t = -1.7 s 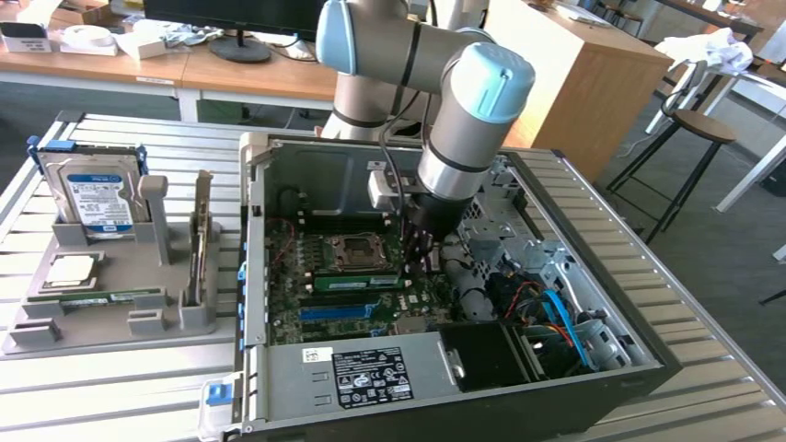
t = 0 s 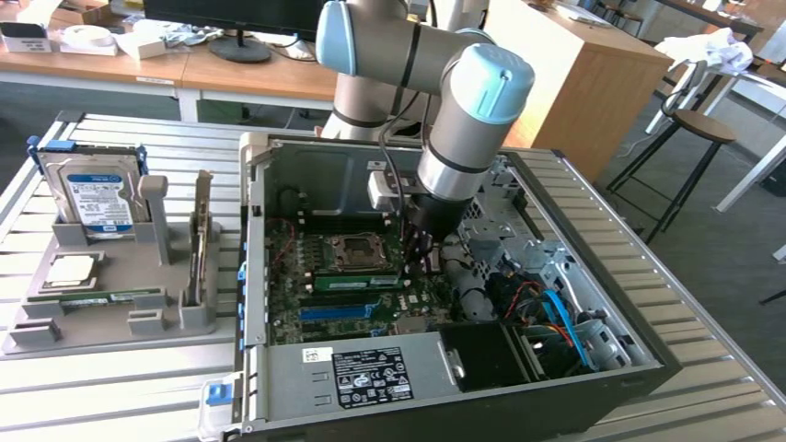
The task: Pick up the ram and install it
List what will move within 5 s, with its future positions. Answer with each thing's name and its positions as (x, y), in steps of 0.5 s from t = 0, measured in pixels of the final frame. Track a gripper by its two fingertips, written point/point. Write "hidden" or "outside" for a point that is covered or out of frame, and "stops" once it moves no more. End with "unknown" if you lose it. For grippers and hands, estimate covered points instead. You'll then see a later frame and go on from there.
gripper: (403, 276)/(403, 276) (403, 276)/(403, 276) (402, 276)/(402, 276) (402, 276)/(402, 276) (402, 276)/(402, 276) (402, 276)/(402, 276) (404, 272)/(404, 272) (405, 267)/(405, 267) (408, 262)/(408, 262) stops

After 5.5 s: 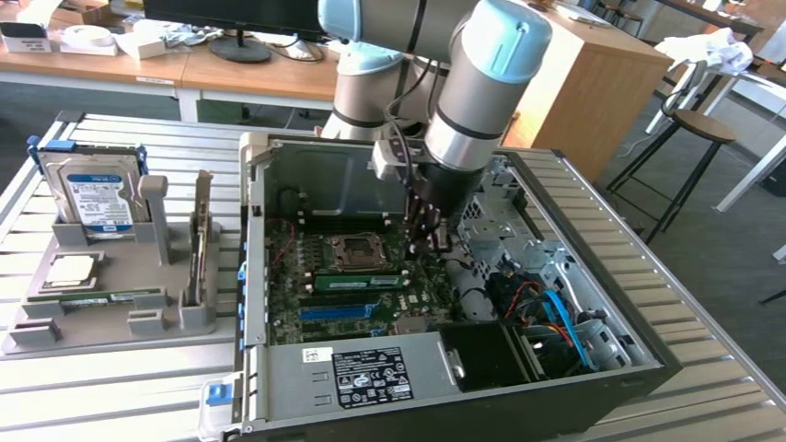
gripper: (407, 257)/(407, 257) (399, 257)/(399, 257) (390, 257)/(390, 257) (382, 258)/(382, 258) (374, 258)/(375, 258) (370, 259)/(370, 259) (364, 260)/(364, 260) (358, 260)/(358, 260) (352, 260)/(352, 260) stops

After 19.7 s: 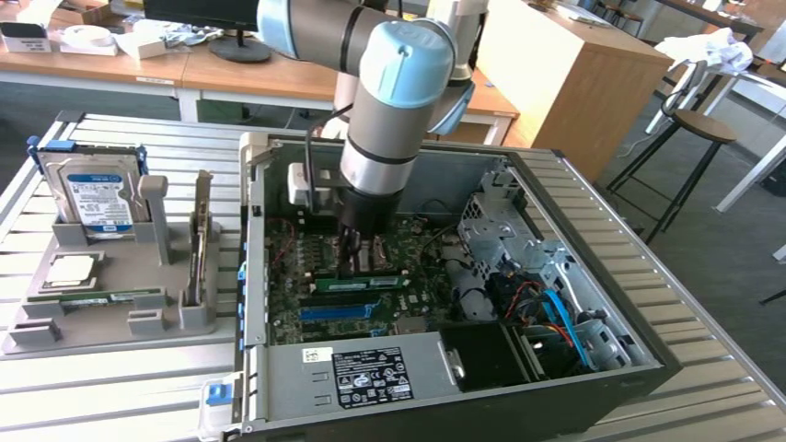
gripper: (343, 275)/(343, 275) (344, 270)/(344, 270) (346, 264)/(346, 264) (347, 256)/(347, 256) (349, 248)/(349, 248) (351, 240)/(351, 240) (352, 233)/(352, 234) (353, 227)/(353, 228) (354, 223)/(354, 223) stops

